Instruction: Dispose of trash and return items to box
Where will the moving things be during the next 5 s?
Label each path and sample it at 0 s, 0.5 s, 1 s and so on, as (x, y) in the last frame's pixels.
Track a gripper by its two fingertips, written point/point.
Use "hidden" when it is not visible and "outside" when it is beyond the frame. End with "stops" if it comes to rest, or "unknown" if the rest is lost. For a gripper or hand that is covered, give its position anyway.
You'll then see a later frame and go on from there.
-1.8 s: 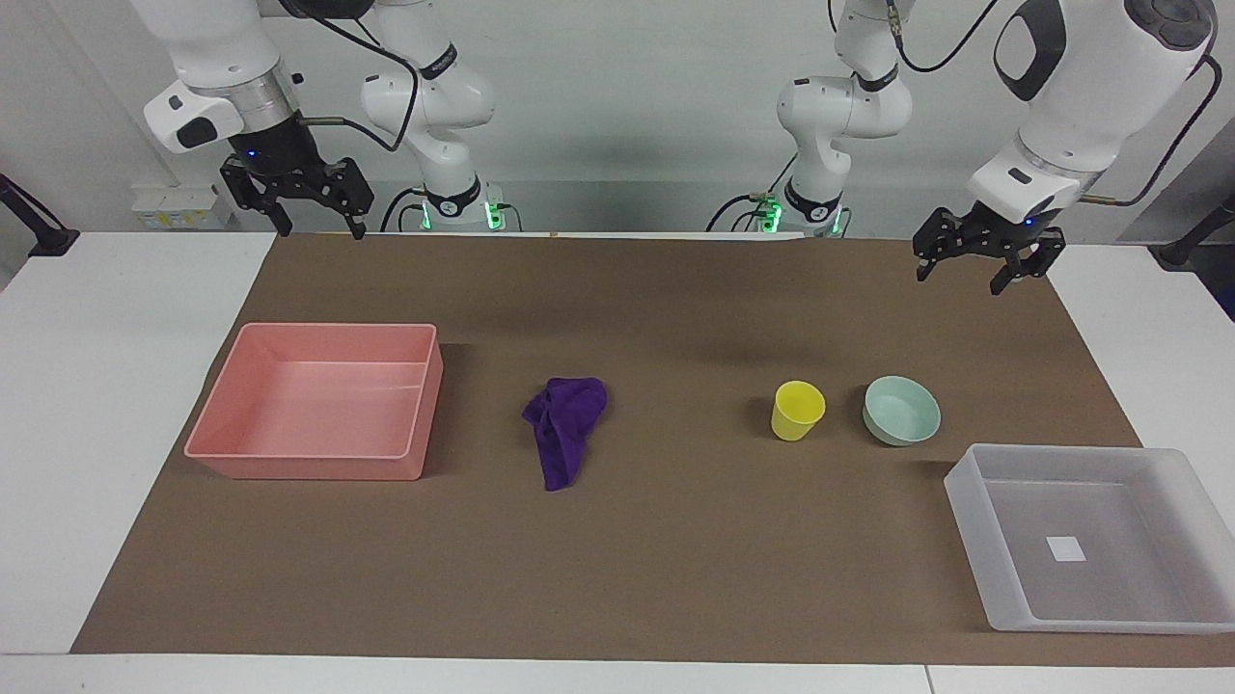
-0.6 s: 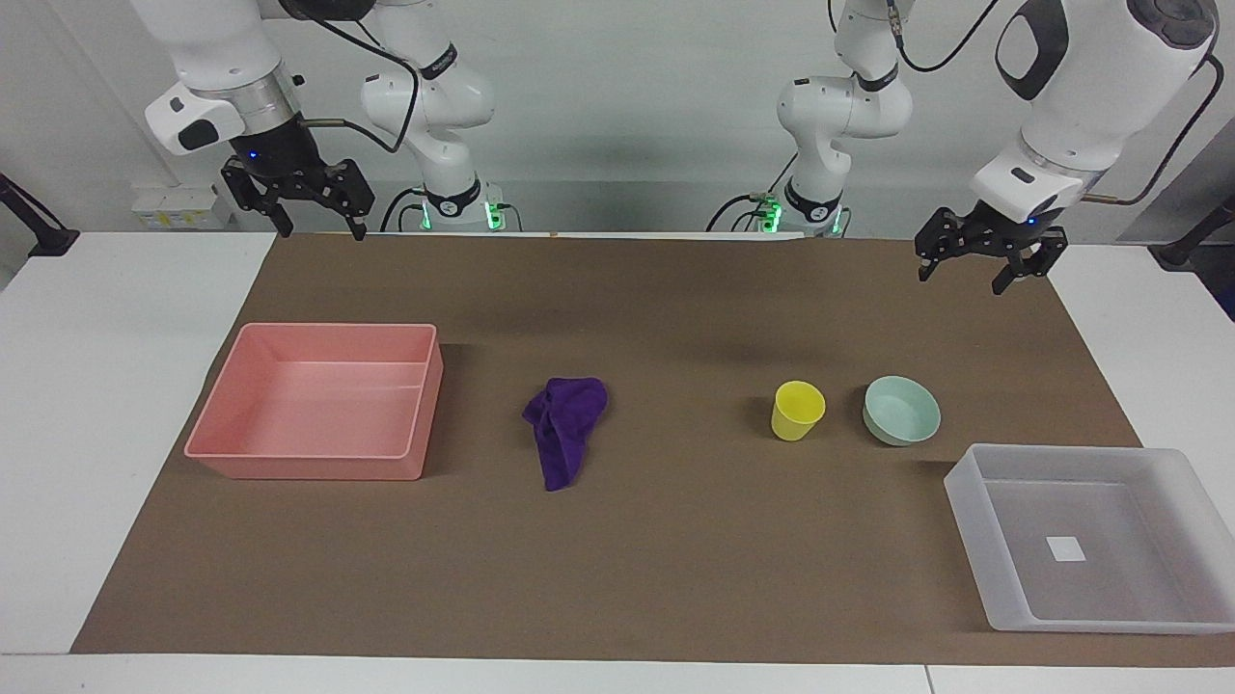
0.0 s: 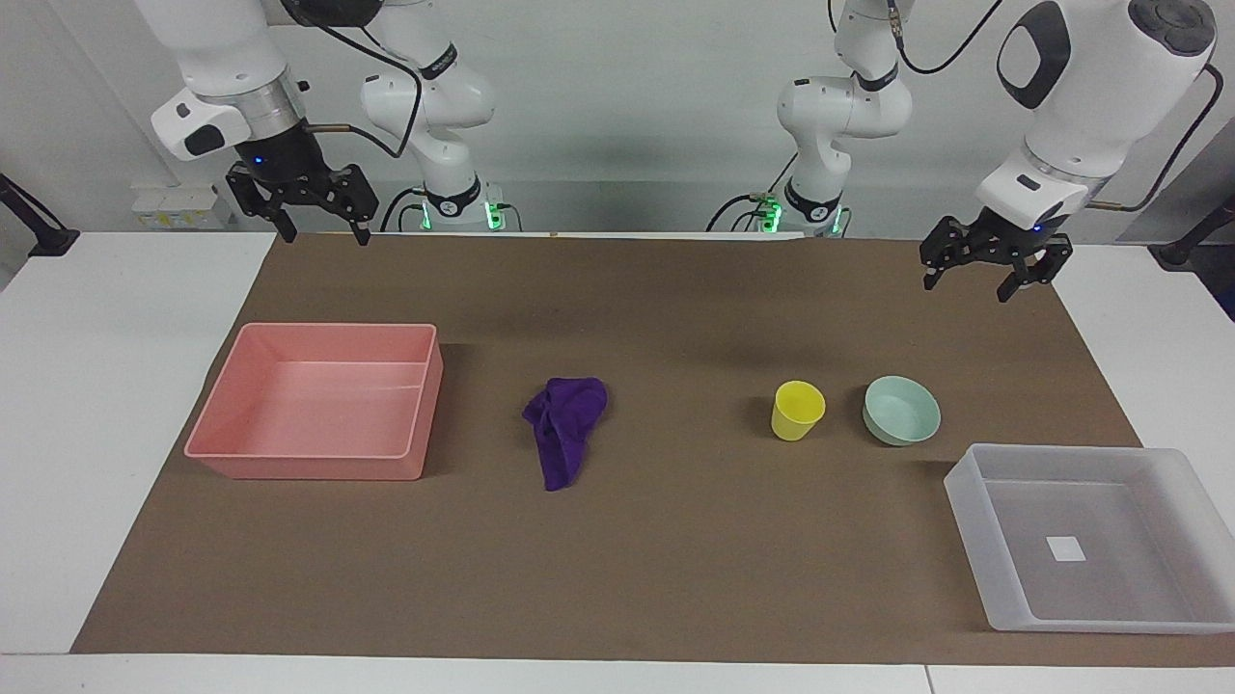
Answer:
purple cloth: (563, 426) (563, 426) (563, 426) (563, 426) (563, 430) (543, 379) (489, 334) (364, 329) (330, 372) (346, 406) (353, 414)
pale green bowl: (901, 411) (901, 411) (901, 411) (901, 411) (901, 411) (918, 401) (951, 403) (1031, 452) (1082, 518) (1057, 528) (1038, 522)
robot's left gripper: (933, 285)/(1001, 295) (930, 319)/(996, 326) (923, 370)/(981, 372) (910, 405)/(963, 403) (903, 419)/(940, 417) (924, 414)/(926, 414) (985, 396)/(988, 396) (1074, 440)/(1076, 439) (1125, 517)/(1126, 516) (1085, 514)/(1088, 513) (1045, 493)/(1069, 487)
robot's right gripper: (296, 239)/(364, 241) (419, 330)/(484, 328) (504, 412)/(561, 411) (527, 426)/(578, 424) (547, 428)/(557, 428) (547, 398)/(552, 398) (483, 318)/(489, 319) (330, 320)/(336, 320) (318, 378)/(324, 378) (327, 414)/(336, 415) (306, 400)/(351, 403)

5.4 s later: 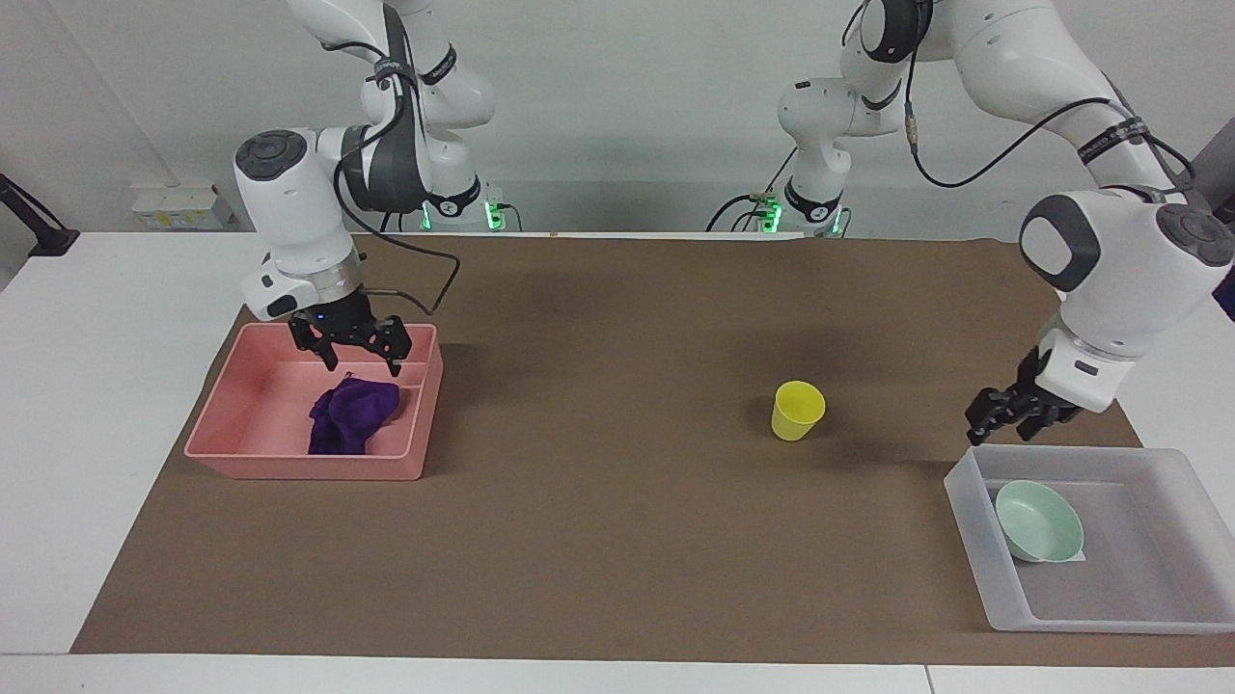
yellow cup: (797, 411) (797, 411) (796, 411) (815, 416) (933, 436) (1029, 467) (1055, 498) (1046, 507) stops
robot's left gripper: (977, 440)/(1023, 434) (817, 421)/(861, 421) (801, 417)/(831, 416) (819, 416)/(820, 416) (956, 434)/(958, 434) (1072, 463)/(1073, 463) (1077, 489)/(1078, 488) (1051, 491)/(1084, 477) (997, 423)/(1060, 422) (960, 337)/(1027, 344) (957, 285)/(1024, 294)
robot's right gripper: (336, 366)/(394, 371) (303, 283)/(367, 292) (266, 233)/(337, 239) (271, 233)/(341, 239) (280, 234)/(349, 239) stops

